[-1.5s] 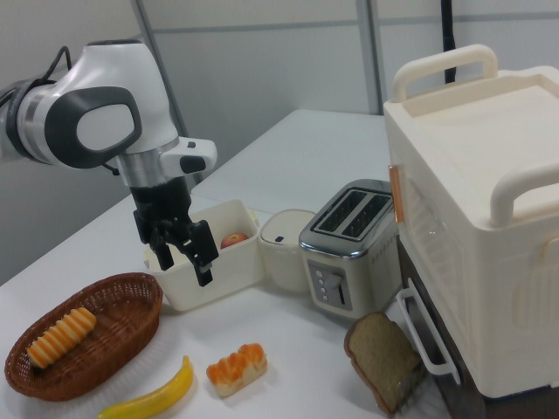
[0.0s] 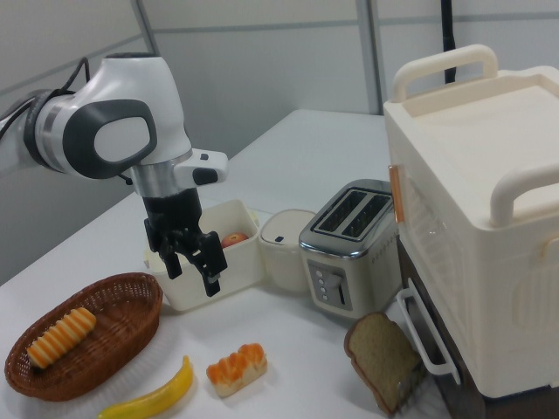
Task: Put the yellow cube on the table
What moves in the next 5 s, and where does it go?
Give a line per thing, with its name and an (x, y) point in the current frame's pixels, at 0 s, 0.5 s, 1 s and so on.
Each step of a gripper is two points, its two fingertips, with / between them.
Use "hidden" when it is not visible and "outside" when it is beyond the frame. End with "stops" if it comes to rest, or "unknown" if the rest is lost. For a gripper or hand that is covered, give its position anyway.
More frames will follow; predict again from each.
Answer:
gripper: (214, 293)/(179, 278) (214, 293)/(179, 278) (214, 293)/(179, 278) (218, 298)/(183, 282) (291, 354)/(244, 332) outside/(318, 397) outside outside outside outside (322, 413)/(287, 401)

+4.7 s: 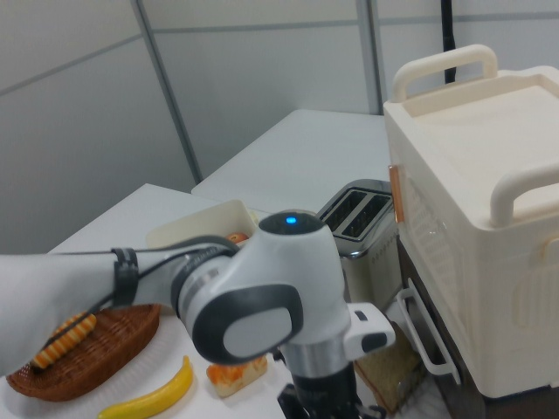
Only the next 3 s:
yellow cube: hidden hidden (259, 372) (261, 378) (263, 384) stops
gripper: outside (293, 378)/(264, 368) (269, 371)/(246, 363) (275, 380)/(245, 370) (281, 377)/(244, 364) (224, 322)/(193, 311) (232, 300)/(203, 284)

